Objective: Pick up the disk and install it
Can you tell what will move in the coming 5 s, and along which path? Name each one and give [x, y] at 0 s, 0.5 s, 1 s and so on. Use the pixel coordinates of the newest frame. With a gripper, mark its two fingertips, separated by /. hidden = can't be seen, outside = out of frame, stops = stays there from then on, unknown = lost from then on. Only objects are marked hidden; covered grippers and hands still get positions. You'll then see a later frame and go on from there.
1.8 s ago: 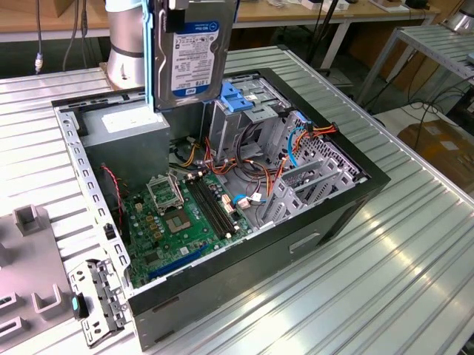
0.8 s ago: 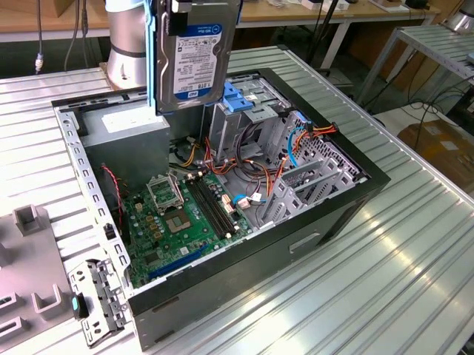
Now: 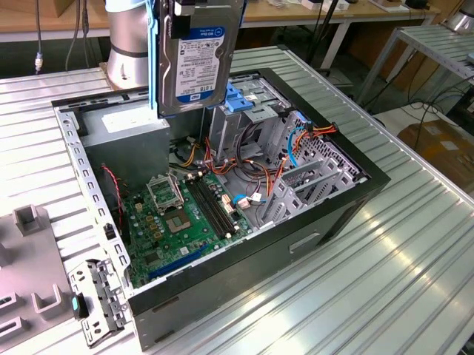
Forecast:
hard disk in blue caddy: [194, 55] [194, 55] [195, 55] [195, 56] [196, 57] [198, 58] [200, 62] [203, 65] [205, 67] [207, 69] [209, 72]
gripper: [169, 25]/[179, 36] [169, 25]/[179, 36] [169, 25]/[179, 36] [170, 26]/[180, 37] [171, 27]/[181, 39] [172, 28]/[183, 40] [174, 31]/[185, 43] [177, 34]/[188, 46] [180, 37]/[191, 50] [182, 39]/[193, 52] [184, 42]/[196, 55]

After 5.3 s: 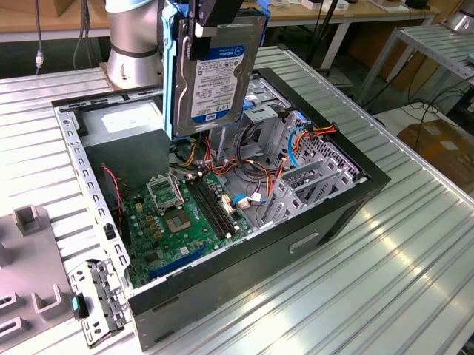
hard disk in blue caddy: [211, 74] [214, 77] [216, 80] [219, 84] [221, 87] [236, 87] [252, 86] [270, 86] [281, 92] [297, 105] [308, 109]
gripper: [186, 44]/[198, 57] [188, 46]/[200, 59] [188, 46]/[201, 60] [189, 47]/[201, 60] [193, 51]/[205, 65] [211, 59]/[224, 73] [234, 57]/[248, 70] [252, 56]/[266, 69] [265, 62]/[280, 75] [279, 76]/[294, 89] [294, 85]/[310, 99]

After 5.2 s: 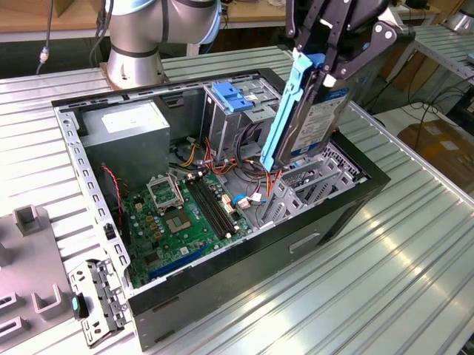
hard disk in blue caddy: [313, 111] [323, 110] [330, 112] [331, 116] [333, 120] [331, 124] [330, 128] [328, 131] [327, 134] stops
gripper: [301, 85]/[316, 99] [315, 85]/[331, 98] [321, 86]/[337, 100] [325, 91]/[341, 104] [326, 97]/[341, 110] [323, 104]/[337, 117] [323, 107]/[336, 120] [321, 111]/[334, 123] [320, 113]/[333, 126] stops

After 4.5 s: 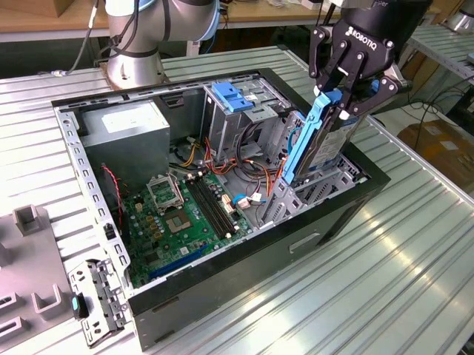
hard disk in blue caddy: [327, 135] [326, 136] [326, 138] [325, 139] [325, 139] [325, 140] [325, 140] [306, 177] [298, 192] stops
gripper: [319, 114]/[332, 127] [318, 116]/[331, 128] [317, 118]/[330, 130] [316, 120]/[329, 133] [316, 121]/[329, 133] [316, 121]/[328, 133] [316, 121]/[328, 134] [314, 120]/[330, 136] [311, 126]/[327, 142] [313, 137]/[319, 144] [315, 149]/[315, 149]

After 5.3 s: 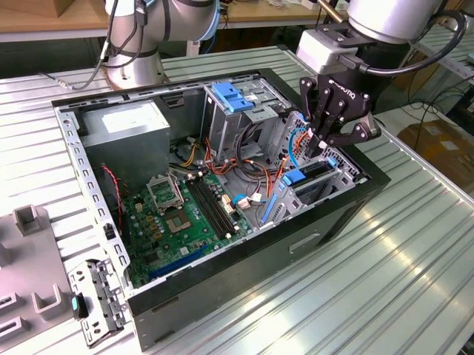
gripper: [314, 152]/[314, 152] [314, 152]/[314, 153] [314, 152]/[314, 153] [314, 152]/[314, 153] [319, 151]/[319, 151] [323, 149]/[323, 149] [325, 149]/[325, 149] [326, 148]/[327, 148] [327, 148]/[327, 148] [328, 146]/[329, 147] [331, 144]/[331, 144]

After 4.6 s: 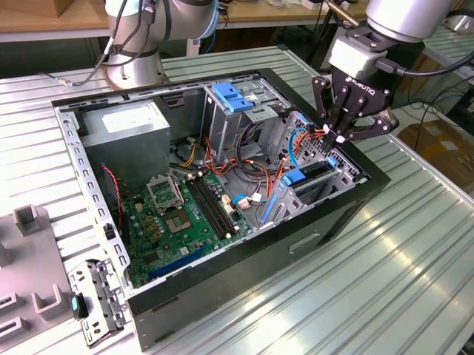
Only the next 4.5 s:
gripper: [329, 146]/[329, 146] [332, 143]/[332, 144] [333, 142]/[334, 142] [335, 140]/[335, 141] [336, 138]/[336, 138] [338, 137]/[338, 138] [339, 137]/[340, 137] [339, 137]/[340, 137] [341, 136]/[341, 136] [343, 134]/[343, 134]

